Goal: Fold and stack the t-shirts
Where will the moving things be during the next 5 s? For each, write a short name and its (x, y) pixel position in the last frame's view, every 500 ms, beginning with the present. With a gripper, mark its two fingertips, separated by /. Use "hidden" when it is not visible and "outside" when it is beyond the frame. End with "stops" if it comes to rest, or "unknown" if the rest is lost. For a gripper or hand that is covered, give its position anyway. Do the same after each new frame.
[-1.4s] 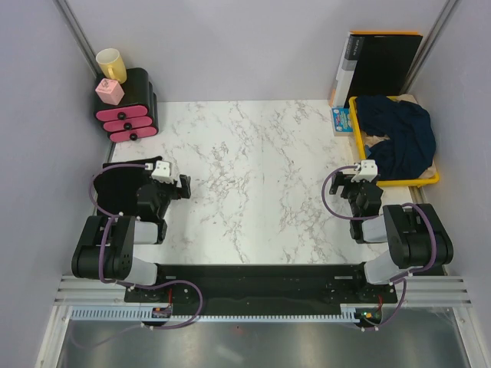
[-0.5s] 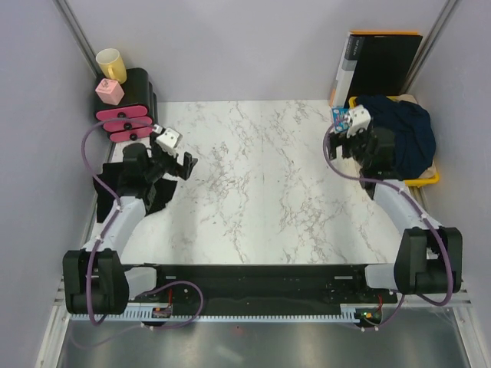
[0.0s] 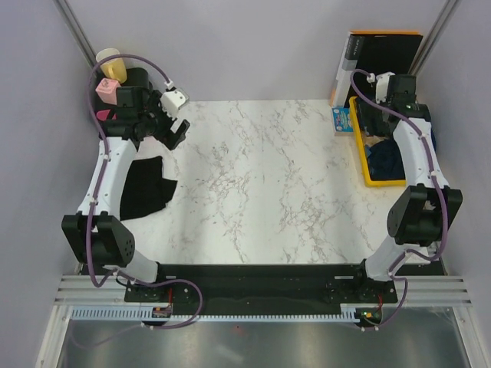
navy t-shirt: (397, 136) (397, 136) (397, 136) (397, 136) (397, 136) (397, 136) (397, 136) (395, 134) (373, 107) (332, 87) (290, 94)
folded black t-shirt: (132, 189) (132, 189) (132, 189) (130, 189) (119, 191) stops
robot's left gripper: (167, 118)/(185, 137) (159, 142)/(174, 161) (150, 171)/(166, 188) (152, 192)/(166, 207) (137, 199)/(152, 213) (149, 164)/(164, 179) (164, 165)/(177, 180) (169, 156)/(182, 172) (205, 130)/(214, 153) (232, 114)/(240, 137) (219, 96)/(234, 116)
robot's right gripper: (371, 130)/(399, 122) (385, 140)/(409, 136) (382, 139)/(407, 134) (383, 137)/(409, 132) (383, 136)/(408, 130) (383, 134)/(408, 129) (398, 130)/(399, 130) (405, 110)/(405, 110) (400, 43)/(400, 43) outside (312, 27)/(312, 27)

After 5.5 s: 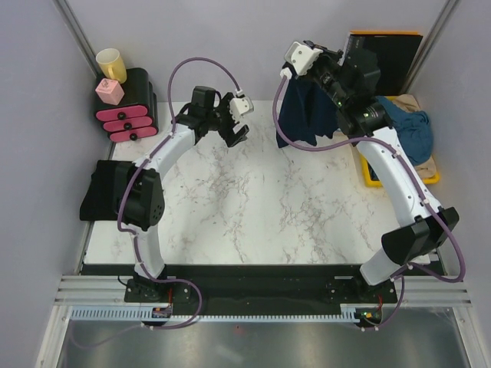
navy t-shirt: (311, 107) (292, 113) (286, 116) (274, 110) (272, 118) (266, 164) (263, 176) stops
robot's left gripper: (237, 117)/(247, 138) (260, 121)/(267, 141) (263, 128)/(263, 128) (196, 88)/(196, 88) (196, 112)/(196, 112) (191, 188)/(191, 188) (185, 197)/(185, 197) (177, 174)/(181, 190) (183, 172)/(187, 194) (188, 177)/(189, 200) (193, 193)/(190, 216)
robot's right gripper: (306, 42)/(306, 42) (302, 37)/(302, 37) (305, 49)/(305, 49) (326, 73)/(326, 73) (329, 81)/(329, 81) (316, 169)/(316, 169) (307, 182)/(306, 177) (311, 163)/(315, 145) (308, 209)/(310, 194) (296, 217)/(301, 204) (301, 209)/(301, 207)

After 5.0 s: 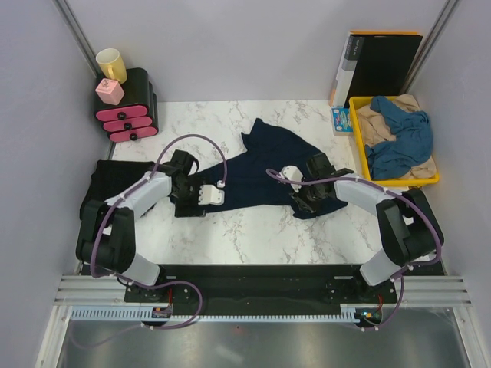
robot's left gripper: (193, 192)/(191, 215) (194, 205)/(189, 228) (195, 205)/(195, 205) (196, 182)/(196, 182) (186, 183)/(186, 183) (184, 173)/(184, 173) (184, 171)/(184, 171) (185, 171)/(185, 171) (186, 170)/(186, 170) (186, 169)/(186, 169) (190, 165)/(190, 165)
robot's right gripper: (301, 209)/(302, 208) (300, 202)/(301, 201) (297, 193)/(298, 192) (302, 186)/(302, 185) (318, 197)/(318, 196) (311, 165)/(310, 162) (312, 139)/(314, 125) (320, 195)/(324, 189) (317, 175)/(321, 172) (316, 181)/(320, 179) (319, 184)/(322, 182)

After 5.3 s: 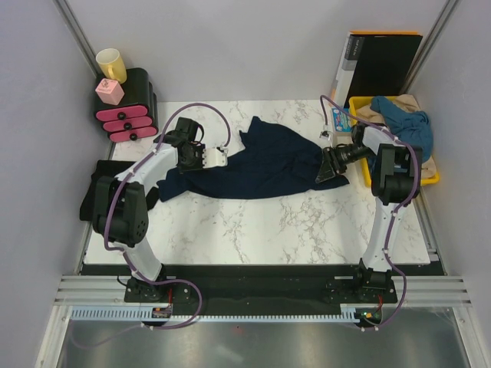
navy t-shirt: (259, 166) (259, 166) (261, 164) (270, 139) (270, 96) (278, 111) (292, 132) (308, 153) stops
robot's left gripper: (190, 165)/(190, 165) (191, 166)/(191, 166) (192, 166)/(192, 166) (188, 104)/(188, 104) (172, 37)/(172, 37) (176, 110)/(176, 110) (185, 149)/(185, 149) (214, 153)/(213, 175) (266, 157)/(264, 170) (280, 167)/(277, 179) (278, 165)/(276, 176)
robot's right gripper: (316, 181)/(319, 180) (308, 179)/(309, 178) (316, 172)/(316, 172) (362, 87)/(362, 87) (372, 50)/(372, 50) (403, 18)/(403, 18) (394, 30)/(394, 30) (378, 47)/(378, 47) (359, 86)/(359, 86) stops

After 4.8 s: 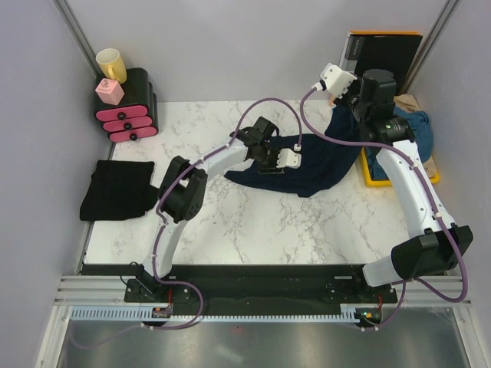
navy t-shirt: (309, 156) (309, 156) (309, 156) (309, 156) (309, 156) (308, 155) (279, 141) (270, 126) (261, 112) (241, 124) (237, 39)
robot's left gripper: (278, 164)/(276, 175) (277, 165)/(275, 176) (277, 166)/(276, 176) (278, 168)/(276, 178) (277, 175)/(277, 175) (274, 159)/(274, 159) (222, 64)/(222, 64) (150, 24)/(150, 24) (103, 27)/(103, 27) (142, 53)/(142, 53) outside
robot's right gripper: (360, 86)/(360, 86) (360, 86)/(360, 86) (359, 84)/(359, 84) (357, 84)/(357, 84) (355, 82)/(355, 82) (355, 82)/(355, 82) (357, 77)/(357, 77) (395, 9)/(395, 9) outside (359, 16)/(359, 16) outside

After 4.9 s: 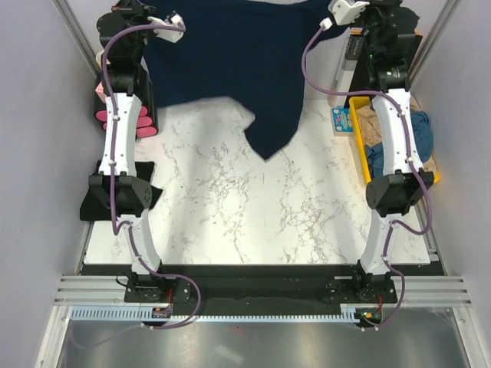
navy t-shirt: (234, 57) (245, 50) (252, 109) (258, 168) (259, 183) (258, 185) (258, 180) (258, 174) (258, 170) stops
robot's left gripper: outside (129, 30)/(129, 30) (181, 177)/(181, 177) (178, 215)/(178, 215) (169, 249)/(169, 249) (167, 253)/(167, 253) (170, 221)/(170, 221) (165, 208)/(165, 208) (166, 201)/(166, 201) (165, 199)/(165, 199) (164, 189)/(164, 189)
robot's right gripper: outside (393, 14)/(393, 14) (345, 168)/(345, 168) (353, 221)/(353, 221) (356, 231)/(356, 231) (356, 234)/(356, 234) (352, 206)/(352, 206) (347, 186)/(347, 186) (341, 166)/(341, 166) (331, 150)/(331, 150) (323, 147)/(323, 147)

